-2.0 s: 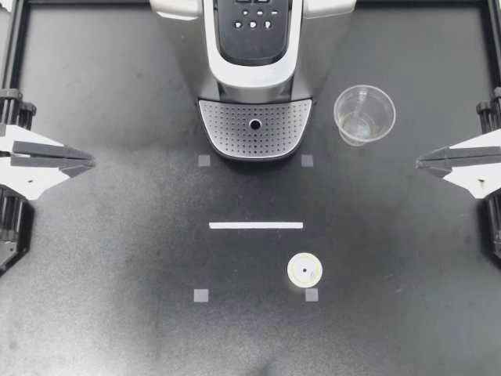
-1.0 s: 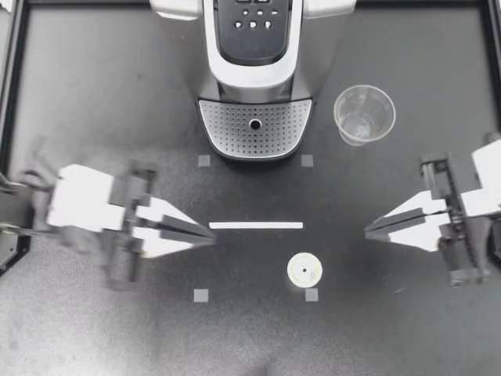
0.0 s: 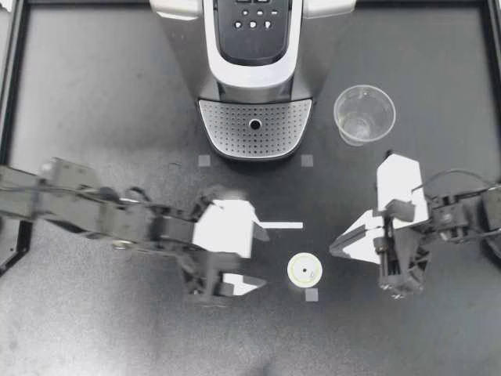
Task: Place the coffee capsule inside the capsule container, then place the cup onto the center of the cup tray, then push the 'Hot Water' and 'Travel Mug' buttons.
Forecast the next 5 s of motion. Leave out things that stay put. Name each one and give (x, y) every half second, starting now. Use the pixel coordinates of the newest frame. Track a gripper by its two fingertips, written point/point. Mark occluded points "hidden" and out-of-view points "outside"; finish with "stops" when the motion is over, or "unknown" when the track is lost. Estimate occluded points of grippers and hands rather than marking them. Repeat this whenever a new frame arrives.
white coffee capsule: (305, 270) (305, 270) (305, 270) (305, 270) (305, 270) (305, 270) (305, 270) (288, 264) (261, 253) stops
robot's left gripper: (263, 231)/(258, 285) (280, 240)/(276, 293) (286, 243)/(282, 296) (295, 245)/(291, 298) (297, 246)/(293, 298) (306, 243)/(302, 295) (308, 251)/(305, 287) (288, 244)/(286, 281) (261, 231)/(259, 271) stops
robot's right gripper: (340, 247)/(340, 244) (339, 266)/(339, 263) (336, 267)/(336, 264) (333, 268)/(333, 265) (331, 269)/(331, 266) (330, 269)/(330, 266) (330, 268)/(330, 265) (325, 255)/(324, 252) (313, 126)/(314, 123) (296, 94)/(297, 91) (287, 80)/(288, 77)

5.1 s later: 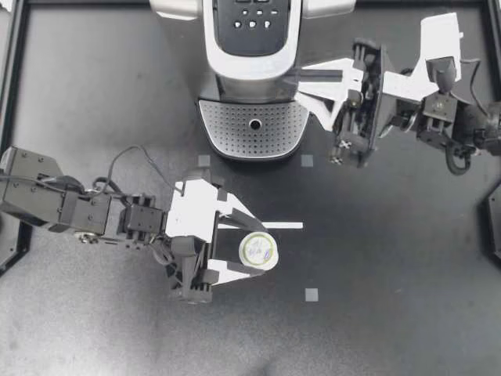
white coffee capsule: (258, 251) (260, 251) (261, 251) (262, 250) (264, 232) (256, 159) (248, 94) (248, 83) (249, 80) (251, 73) (251, 71)
silver and black coffee machine lid: (252, 38) (251, 31) (251, 29) (251, 23) stops
robot's left gripper: (259, 229)/(256, 269) (261, 230)/(258, 270) (261, 229)/(258, 269) (262, 229)/(258, 269) (271, 222)/(265, 266) (259, 126)/(247, 175) (254, 55)/(248, 105) (252, 66)/(246, 113) (254, 61)/(248, 107) (257, 40)/(254, 108) (241, 51)/(242, 121)
robot's right gripper: (286, 75)/(287, 73) (283, 15)/(284, 12) outside outside outside outside outside outside outside outside outside

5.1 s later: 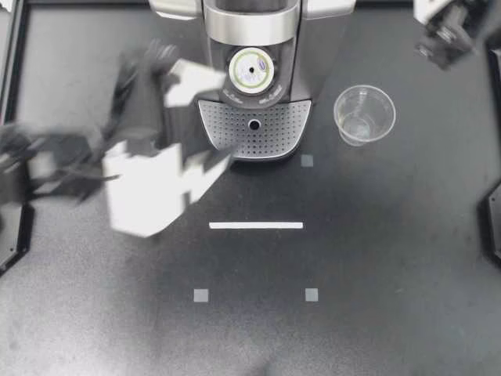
silver and black coffee machine lid: (251, 19) (251, 19) (251, 19) (251, 23) (251, 29) (251, 34) (252, 39) stops
robot's left gripper: (232, 80)/(235, 152) (176, 159)/(174, 219) (156, 194)/(152, 221) (156, 193)/(152, 220) (156, 193)/(152, 220) (156, 193)/(152, 220) (156, 194)/(152, 221) (158, 196)/(155, 222) (161, 175)/(160, 200) (160, 166)/(160, 190) (159, 168)/(158, 191)
robot's right gripper: outside outside outside outside outside (293, 13)/(294, 11) (318, 43)/(319, 41) (394, 99)/(396, 99) (419, 112)/(421, 112) (408, 111)/(428, 114) (393, 108)/(415, 111)

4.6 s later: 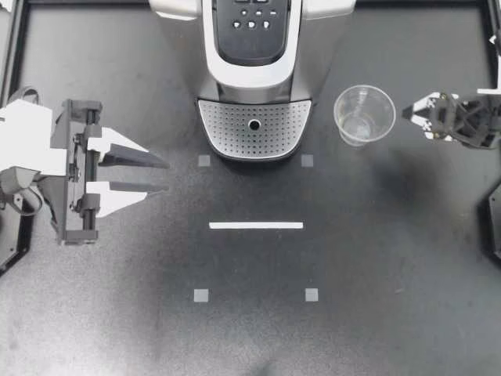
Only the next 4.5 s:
clear plastic cup: (364, 116) (364, 116) (352, 120) (331, 126) (293, 119) (272, 114) (264, 109) stops
robot's left gripper: (160, 167)/(159, 191) (159, 168)/(158, 192) (157, 167)/(157, 191) (156, 167)/(156, 191) (148, 168)/(148, 192) (142, 168)/(141, 192) (142, 169)/(141, 193) (142, 169)/(141, 193) (142, 171)/(141, 195) (148, 176)/(147, 198)
robot's right gripper: (405, 109)/(425, 112) (390, 109)/(412, 112) (397, 113)/(402, 113) (370, 119)/(371, 120) (321, 109)/(322, 109) (303, 106)/(303, 106) (296, 100)/(298, 101) (286, 97)/(305, 103) (308, 106)/(329, 109) (311, 172)/(318, 143)

